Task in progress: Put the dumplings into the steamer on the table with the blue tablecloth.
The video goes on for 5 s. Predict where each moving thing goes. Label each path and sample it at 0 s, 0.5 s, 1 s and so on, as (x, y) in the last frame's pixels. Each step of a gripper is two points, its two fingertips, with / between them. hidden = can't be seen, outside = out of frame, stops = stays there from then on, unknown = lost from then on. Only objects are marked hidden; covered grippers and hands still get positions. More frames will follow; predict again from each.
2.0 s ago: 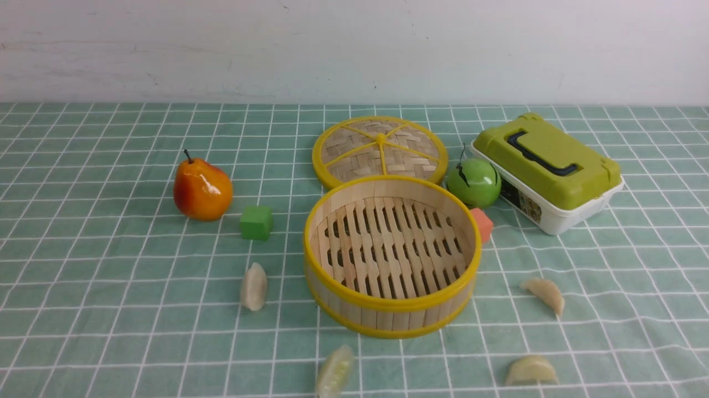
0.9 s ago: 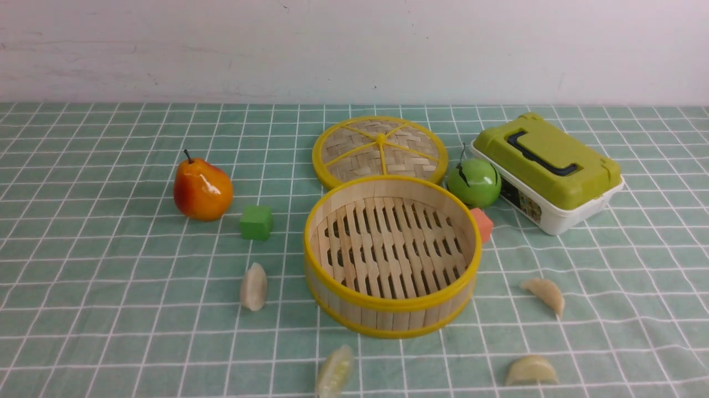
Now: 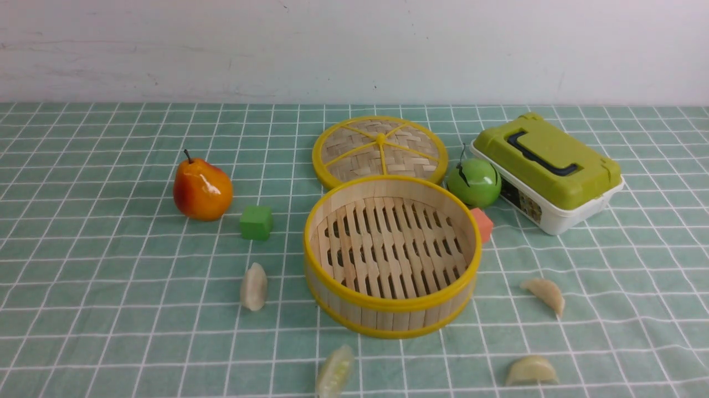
white dumpling: (254, 287) (254, 287) (254, 287) (254, 287) (254, 287) (254, 287) (250, 254) (331, 242) (411, 230) stops
robot's left gripper: outside outside/(36, 380) (30, 365)/(28, 349) (55, 336)/(55, 336) (197, 282)/(234, 289) (240, 283)/(271, 289) (243, 249)/(263, 254) (402, 201)/(422, 205) (394, 224)/(425, 231) (315, 197)/(359, 211) (310, 350)/(349, 364)
robot's right gripper: outside outside outside (679, 360)/(680, 360) (615, 370)/(616, 369) (619, 374)/(621, 373) (615, 363)/(617, 361) outside outside outside outside/(669, 396)

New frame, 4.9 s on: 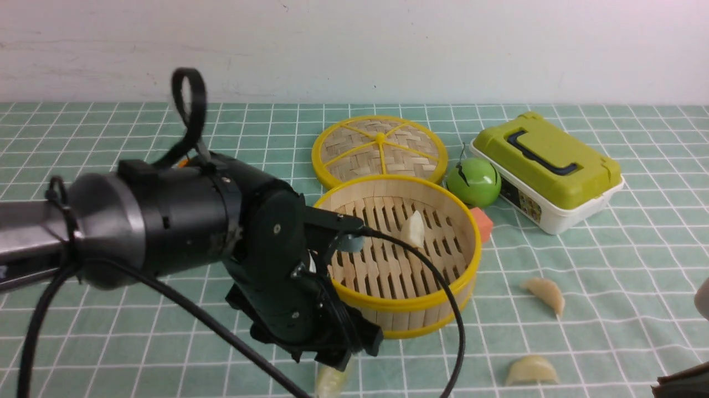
pale green dumpling: (335, 371) (341, 321) (354, 213) (359, 212) (363, 227) (366, 242) stops
pale yellow dumpling: (532, 370) (532, 370) (532, 370) (532, 370) (532, 370) (532, 370) (510, 322) (445, 284) (387, 274) stops
robot's left gripper: (303, 349)/(342, 364) (326, 370)/(346, 378) (349, 214)/(373, 220) (356, 249)/(376, 252) (321, 207)/(356, 214) (233, 299)/(235, 299) outside (165, 390)/(167, 391) (162, 388)/(166, 390) (158, 392)/(163, 394) (157, 392)/(163, 394)
robot's right gripper: outside/(669, 396) outside (657, 389)/(664, 381) (646, 391)/(653, 384) (623, 368)/(633, 359) (533, 383)/(548, 341) (524, 382)/(526, 361) (416, 259)/(431, 244) (376, 286)/(398, 267) (490, 264)/(525, 238) (523, 303)/(551, 285)

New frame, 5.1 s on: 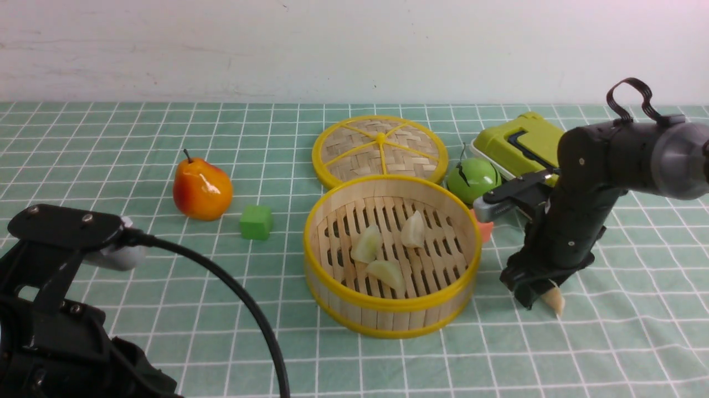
beige dumpling: (545, 295) (486, 226) (422, 261) stops
robot's left gripper: (158, 393)/(163, 395) (158, 391)/(165, 394) outside outside outside stops
robot's right gripper: (524, 303)/(550, 286) (483, 222)/(496, 213) (411, 262)/(435, 246) (433, 187)/(436, 185) (574, 213)/(574, 213) (619, 226)/(619, 225) (658, 264)/(658, 264) outside outside outside outside

